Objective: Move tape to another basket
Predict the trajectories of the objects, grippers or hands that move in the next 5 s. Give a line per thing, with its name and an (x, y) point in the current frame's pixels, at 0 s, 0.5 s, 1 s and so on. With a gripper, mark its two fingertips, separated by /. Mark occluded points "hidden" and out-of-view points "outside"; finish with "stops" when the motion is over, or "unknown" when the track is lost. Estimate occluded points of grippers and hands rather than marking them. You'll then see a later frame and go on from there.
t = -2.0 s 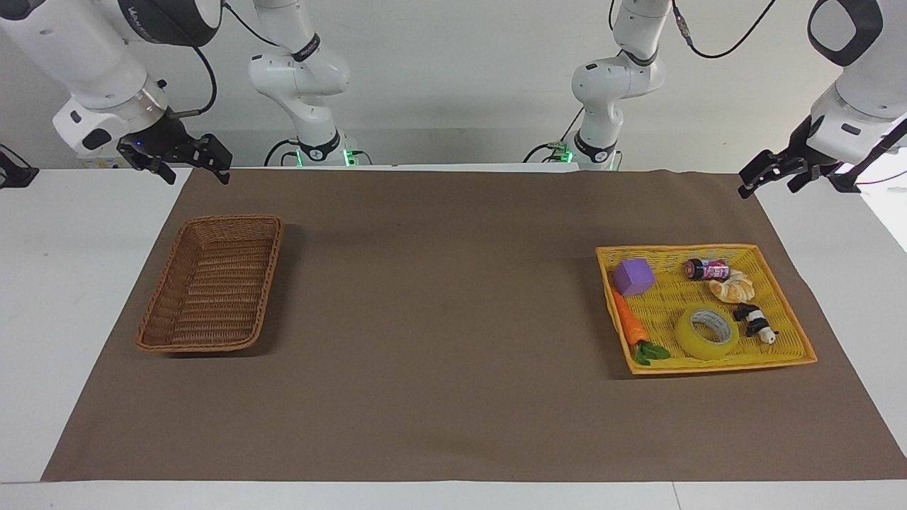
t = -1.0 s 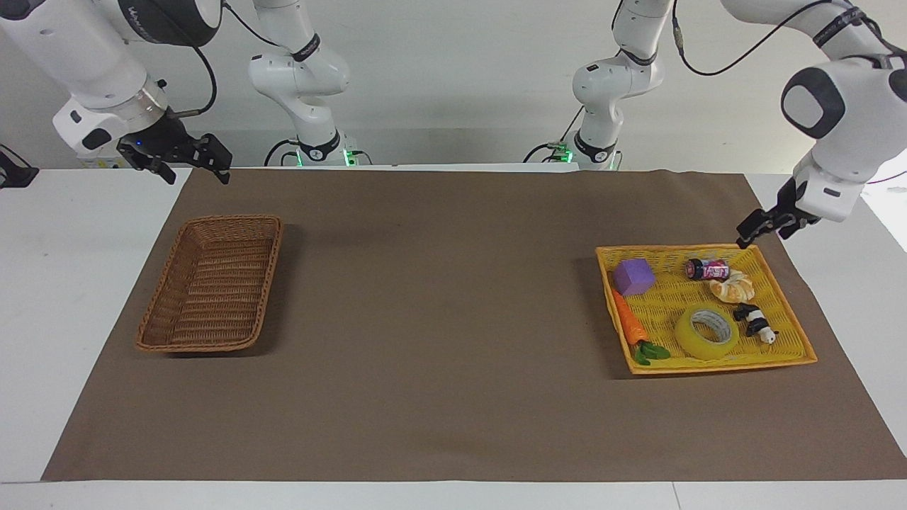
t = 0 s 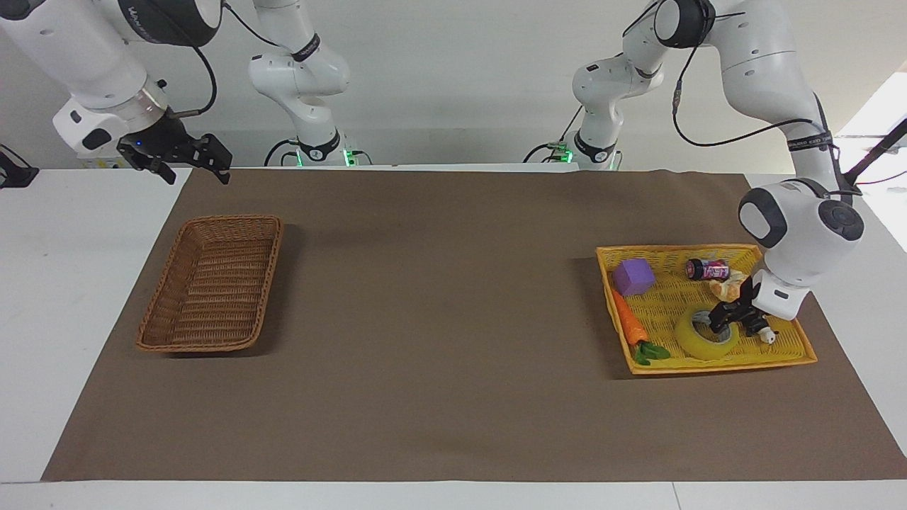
yellow tape roll: (707, 331) (707, 332) (710, 333) (636, 321) (552, 304) (540, 297) (540, 297) (536, 296) (526, 291) (522, 287) (520, 282)
robot's left gripper: (715, 329)/(744, 323) (715, 335)/(727, 333) (721, 333)/(728, 331) (641, 325)/(649, 322) (552, 302)/(560, 300) (552, 302)/(561, 299) (552, 302)/(561, 299) (550, 300)/(559, 298) (538, 295)/(547, 293) (534, 291)/(543, 289) (534, 288)/(543, 286)
robot's right gripper: (174, 180)/(224, 180) (174, 180)/(224, 180) (174, 180)/(224, 180) (174, 180)/(224, 180) (174, 180)/(224, 180) (180, 176)/(230, 175) (259, 215)/(294, 196) (397, 282)/(414, 266) (455, 296)/(466, 285) (484, 288)/(498, 277) (489, 285)/(504, 275)

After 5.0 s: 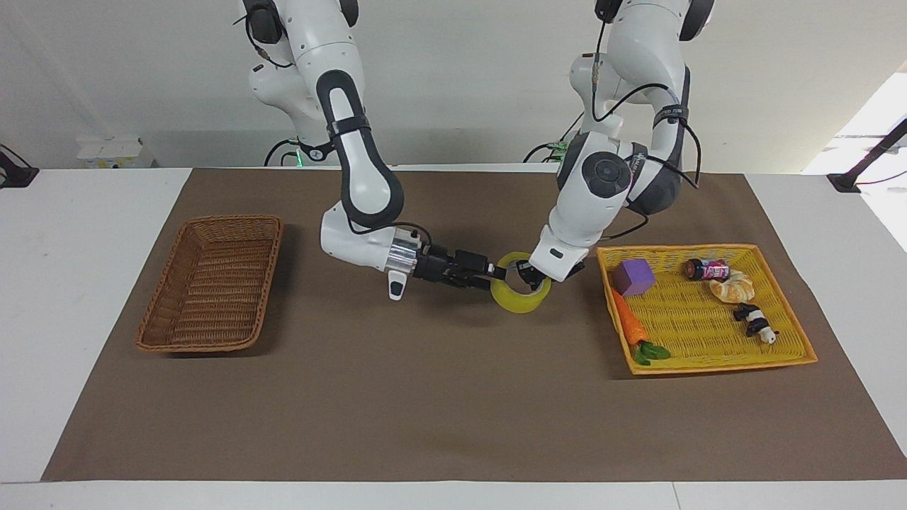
yellow tape roll: (520, 282) (520, 282) (522, 282) (522, 283) (503, 294) (387, 307) (233, 279) (220, 268) (230, 272) (229, 276) (222, 283)
robot's left gripper: (534, 288)/(543, 286) (534, 287)/(543, 286) (535, 287)/(544, 286) (534, 285)/(548, 283) (591, 267)/(631, 257) (761, 260)/(794, 249) (775, 257)/(808, 245) (717, 216)/(764, 210) (743, 186)/(790, 178) (745, 189)/(791, 180) (740, 192)/(785, 183)
robot's right gripper: (490, 285)/(504, 275) (496, 283)/(511, 272) (502, 284)/(511, 277) (501, 285)/(511, 278) (489, 290)/(500, 283) (369, 301)/(377, 291) (213, 272)/(219, 261) (211, 261)/(217, 250) (218, 268)/(224, 257) (213, 272)/(222, 260) (166, 287)/(200, 267)

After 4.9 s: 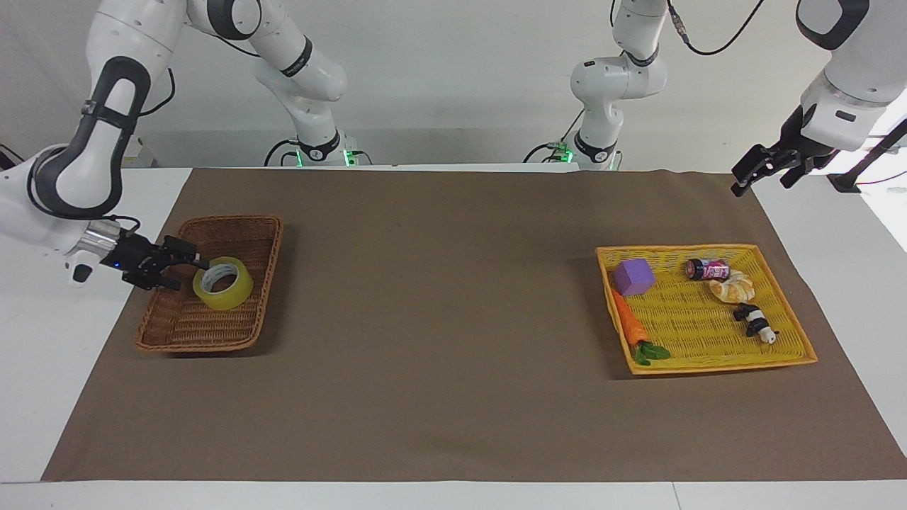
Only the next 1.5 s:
robot's right gripper: (180, 286)/(207, 267) (141, 255)/(188, 242) (154, 189)/(208, 184) (166, 182)/(220, 179)

